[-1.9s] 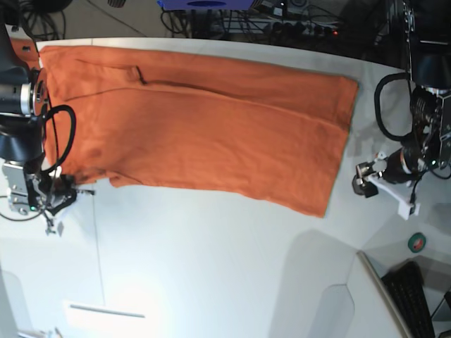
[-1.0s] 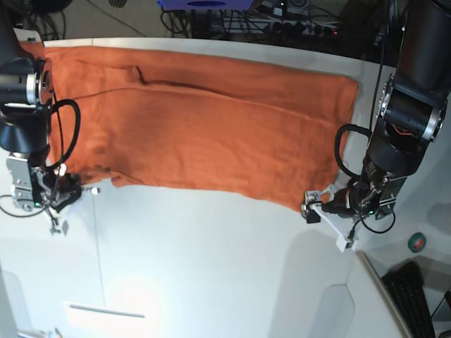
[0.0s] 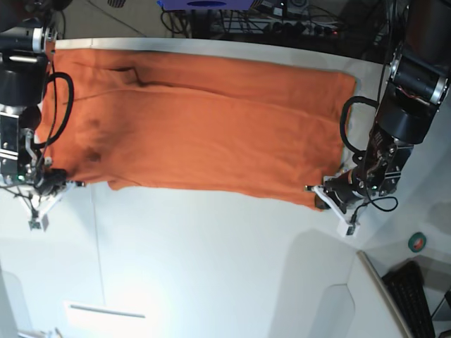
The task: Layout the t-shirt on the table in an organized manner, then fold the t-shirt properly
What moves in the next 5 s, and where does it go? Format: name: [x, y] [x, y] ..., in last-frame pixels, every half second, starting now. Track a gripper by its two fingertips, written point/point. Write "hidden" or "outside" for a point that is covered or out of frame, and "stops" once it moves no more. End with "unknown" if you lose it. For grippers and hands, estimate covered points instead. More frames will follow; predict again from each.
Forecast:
orange t-shirt: [195, 126] [195, 127] [195, 120] [195, 112] [196, 107] [199, 100] [200, 98] [199, 95] stops
robot's left gripper: [319, 205]/[317, 204] [321, 208]/[320, 208] [332, 192]/[331, 192] [334, 171]/[333, 171] [346, 174]/[345, 173] [340, 144]/[339, 144] [336, 135]/[335, 135] [342, 123]/[341, 123] [345, 117]/[344, 116] [345, 116]/[344, 116] [356, 121]/[338, 117]
robot's right gripper: [59, 198]/[58, 198] [58, 197]/[57, 197] [54, 184]/[53, 184] [56, 163]/[55, 163] [52, 137]/[51, 137] [60, 120]/[59, 120] [60, 110]/[59, 110] [60, 98]/[59, 98] [68, 96]/[67, 96] [57, 99]/[56, 99] [62, 100]/[49, 99]

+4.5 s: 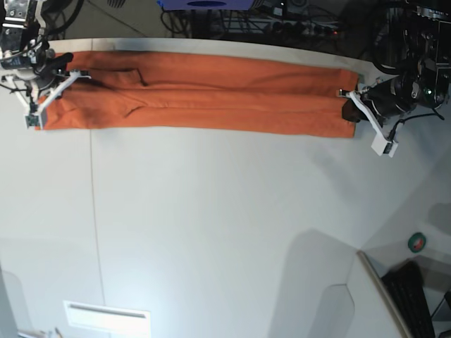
orange t-shirt: [199, 94] [199, 94] [198, 94] [189, 98] [197, 99] [198, 109] [199, 118] [200, 127] [200, 127] [202, 128] [205, 129]
robot's left gripper: [345, 116]/[344, 116] [356, 121]/[338, 117] [316, 124]/[316, 124] [300, 110]/[300, 110] [321, 127]/[321, 127] [325, 136]/[325, 136] [351, 162]/[351, 162] [380, 135]/[354, 153] [369, 135]/[344, 146] [353, 142]/[330, 151] [347, 147]/[345, 148]
robot's right gripper: [57, 99]/[56, 99] [62, 100]/[49, 99] [58, 111]/[58, 111] [49, 114]/[49, 114] [61, 125]/[60, 125] [80, 133]/[80, 133] [73, 147]/[73, 147] [74, 151]/[68, 151] [81, 150]/[60, 148] stops

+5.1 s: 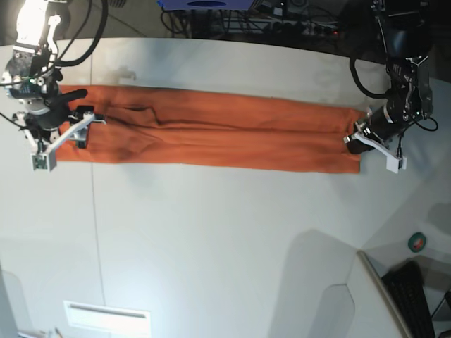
orange t-shirt: [206, 130] [204, 129] [190, 128] [178, 128] [176, 128] stops
robot's left gripper: [354, 148]/[352, 149] [360, 150]/[357, 150] [286, 142]/[283, 141] [233, 146]/[230, 144] [217, 140]/[214, 138] [213, 143]/[210, 142] [210, 145]/[207, 144] [210, 146]/[207, 144] [221, 151]/[194, 139] [244, 159]/[244, 158] [264, 121]/[264, 121]
robot's right gripper: [81, 151]/[59, 148] [81, 151]/[60, 148] [81, 152]/[60, 149] [81, 151]/[60, 149] [81, 152]/[60, 149] [81, 151]/[60, 149] [81, 152]/[60, 149] [81, 152]/[60, 149] [81, 153]/[60, 150] [81, 155]/[60, 152] [70, 160]/[70, 159]

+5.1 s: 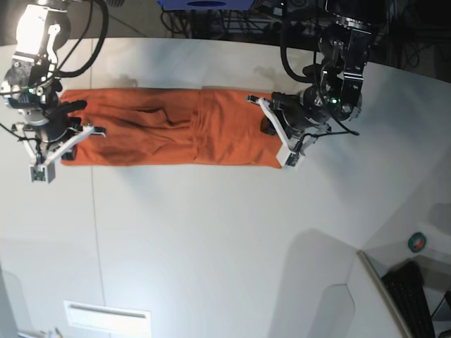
orange t-shirt: [174, 127] [174, 127] [175, 127] [174, 127] [173, 127] [171, 129] [162, 136] [162, 141] [176, 140] [184, 140] [185, 140]
robot's left gripper: [264, 129]/[263, 129] [335, 145]/[335, 145] [340, 128]/[340, 128] [289, 134]/[289, 134] [283, 133]/[283, 133] [283, 132]/[283, 132] [253, 128]/[253, 128] [239, 136]/[239, 136] [242, 135]/[242, 135] stops
robot's right gripper: [70, 161]/[70, 161] [64, 153]/[44, 141] [77, 138]/[58, 128] [88, 136]/[71, 128] [109, 138]/[92, 131] [96, 134]/[94, 133] [79, 152]/[77, 151] [117, 163]/[114, 163] [167, 163]/[164, 162] [173, 153]/[170, 153] [179, 149]/[176, 149]

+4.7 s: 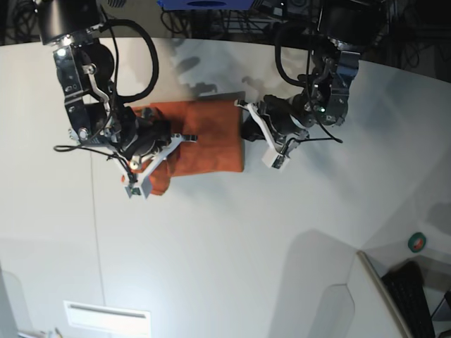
orange t-shirt: [184, 140] [185, 140] [186, 139] [186, 140] [186, 140] [197, 134] stops
robot's left gripper: [245, 135]/[245, 135] [245, 135]/[245, 135] [287, 142]/[287, 142] [373, 144]/[372, 144] [375, 143]/[375, 143] [373, 144]/[373, 144] [345, 139]/[345, 139] [244, 161]/[244, 161] [244, 134]/[244, 134] [259, 165]/[258, 165] [303, 135]/[269, 129]
robot's right gripper: [170, 155]/[167, 155] [172, 152]/[169, 152] [189, 150]/[166, 150] [220, 146]/[194, 149] [231, 149]/[217, 152] [223, 149]/[222, 149] [224, 151]/[224, 151] [164, 175]/[164, 175] [159, 164]/[159, 164] [172, 180]/[171, 181] [150, 179]/[149, 179]

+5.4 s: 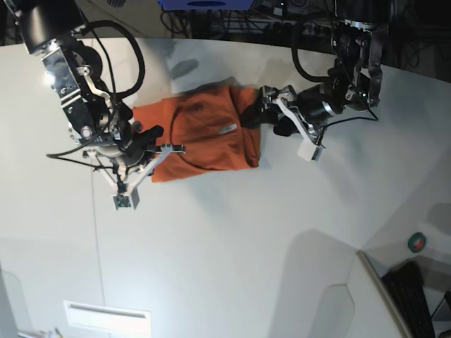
orange t-shirt: [199, 132] [199, 132] [203, 128] [216, 118] [215, 113] [200, 113] [194, 113] stops
robot's left gripper: [273, 131]/[244, 123] [258, 135]/[232, 132] [244, 134]/[241, 133] [251, 151]/[249, 147] [200, 157]/[201, 152] [186, 160]/[187, 155] [186, 162]/[188, 154] [183, 192]/[189, 159] [216, 210]/[216, 210] [265, 133]/[265, 133] [268, 14]/[268, 14]
robot's right gripper: [148, 176]/[148, 176] [148, 170]/[147, 170] [130, 170]/[129, 170] [98, 156]/[98, 156] [84, 131]/[84, 131] [85, 126]/[84, 126] [85, 126]/[84, 126] [85, 126]/[84, 126] [81, 124]/[80, 123] [45, 93]/[45, 93] outside

